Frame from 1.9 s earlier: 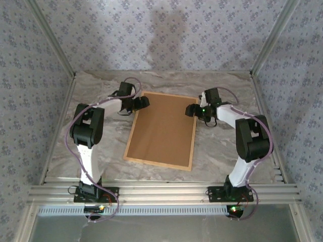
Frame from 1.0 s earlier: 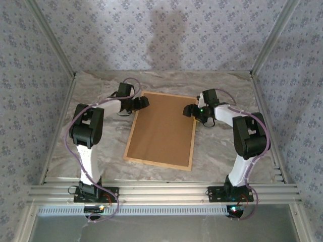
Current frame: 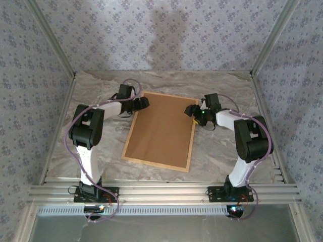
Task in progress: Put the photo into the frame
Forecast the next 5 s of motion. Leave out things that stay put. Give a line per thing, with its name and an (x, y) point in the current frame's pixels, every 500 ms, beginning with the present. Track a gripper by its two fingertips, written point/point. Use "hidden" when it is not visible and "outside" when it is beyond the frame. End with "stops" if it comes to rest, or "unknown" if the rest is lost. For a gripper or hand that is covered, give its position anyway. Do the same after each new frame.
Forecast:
robot's left gripper: (138, 109)/(148, 104) (137, 109)/(148, 104) (137, 109)/(148, 104) (132, 108)/(143, 103) (130, 113)/(141, 108) (128, 118)/(139, 114) (128, 121)/(139, 116) (128, 121)/(139, 116) (129, 121)/(139, 116) stops
robot's right gripper: (185, 113)/(192, 119) (184, 115)/(192, 121) (186, 118)/(195, 124) (185, 121)/(196, 125) (182, 121)/(193, 125) (181, 133)/(191, 137) (177, 148)/(187, 152) (177, 152)/(186, 155) (174, 150)/(183, 154) (174, 148)/(182, 152) (174, 147)/(182, 152)

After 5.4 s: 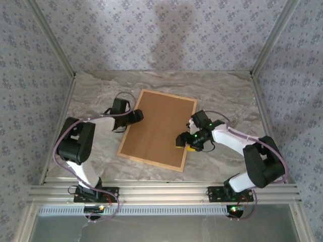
robot's left gripper: (131, 121)/(142, 116) (130, 121)/(141, 116) (130, 121)/(141, 117) (130, 121)/(141, 117) (130, 121)/(141, 117) (130, 121)/(141, 117) (130, 121)/(141, 117) (130, 121)/(141, 117) (130, 121)/(139, 117) (130, 121)/(135, 119) (134, 130)/(137, 130)
robot's right gripper: (177, 146)/(187, 149) (177, 150)/(189, 149) (173, 165)/(188, 158) (174, 169)/(188, 161) (174, 168)/(187, 161) (175, 167)/(186, 161) (176, 166)/(186, 160) (177, 148)/(190, 146) (186, 125)/(197, 130) (183, 122)/(192, 127) (188, 116)/(198, 120)

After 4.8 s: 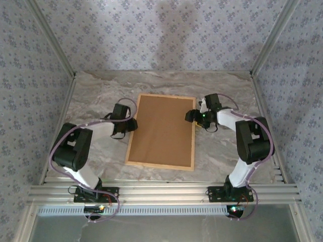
robot's right gripper: (186, 119)/(195, 123) (194, 108)/(204, 111) (194, 105)/(201, 106) (193, 108)/(199, 108) (193, 105)/(204, 105) (193, 106)/(205, 105) (193, 106)/(205, 105) (191, 108)/(202, 106) (192, 106)/(204, 104) (194, 107)/(205, 106) (194, 108)/(205, 106)

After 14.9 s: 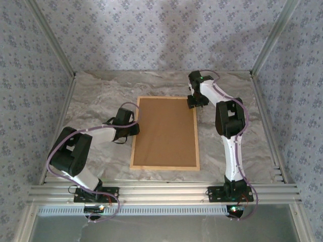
robot's right gripper: (193, 108)/(201, 106) (192, 108)/(200, 106) (191, 108)/(200, 106) (192, 108)/(201, 105) (194, 105)/(206, 104) (199, 114)/(210, 115) (195, 124)/(204, 124) (195, 125)/(203, 125) (194, 124)/(202, 124) (192, 125)/(201, 124) (192, 125)/(200, 124)

